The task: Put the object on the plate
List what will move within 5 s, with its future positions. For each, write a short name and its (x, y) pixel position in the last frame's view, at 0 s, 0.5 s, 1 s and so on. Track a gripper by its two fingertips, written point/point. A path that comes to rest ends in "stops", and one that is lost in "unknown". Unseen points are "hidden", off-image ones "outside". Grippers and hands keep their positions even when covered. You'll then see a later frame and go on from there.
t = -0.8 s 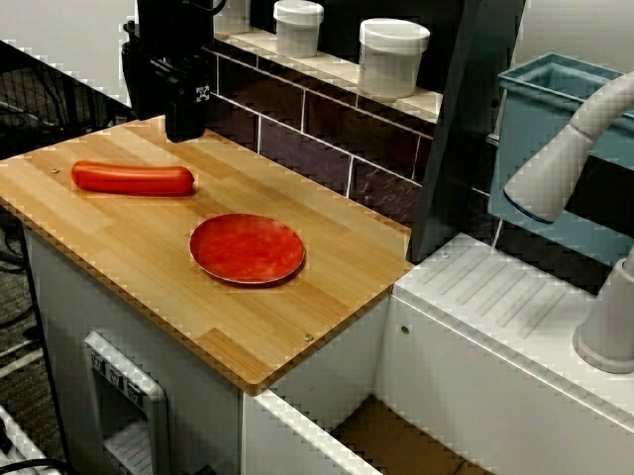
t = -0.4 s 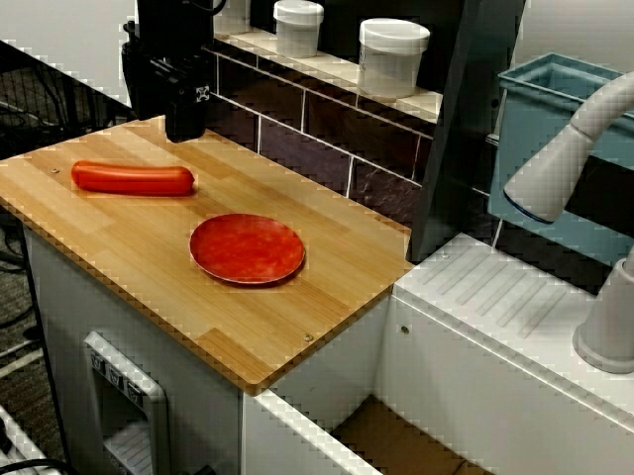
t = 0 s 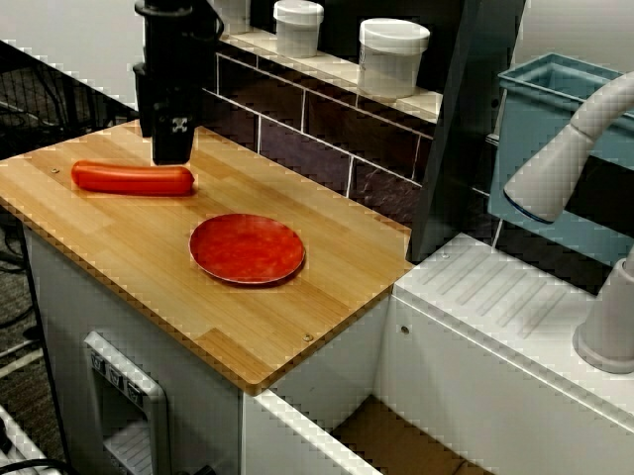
red toy sausage: (133, 179) (133, 179) (133, 179) (133, 179) (131, 179) (128, 180) (142, 161) (161, 136) (199, 157) (226, 188) (229, 203)
black robot gripper: (171, 162)/(157, 135) (145, 157)/(139, 130) (130, 158)/(129, 132) (135, 169)/(132, 145) (137, 185)/(133, 162) (132, 192)/(128, 172) (146, 173)/(143, 154) (164, 148)/(163, 130) (201, 171)/(201, 150) (228, 203)/(227, 181) (233, 220)/(231, 196)

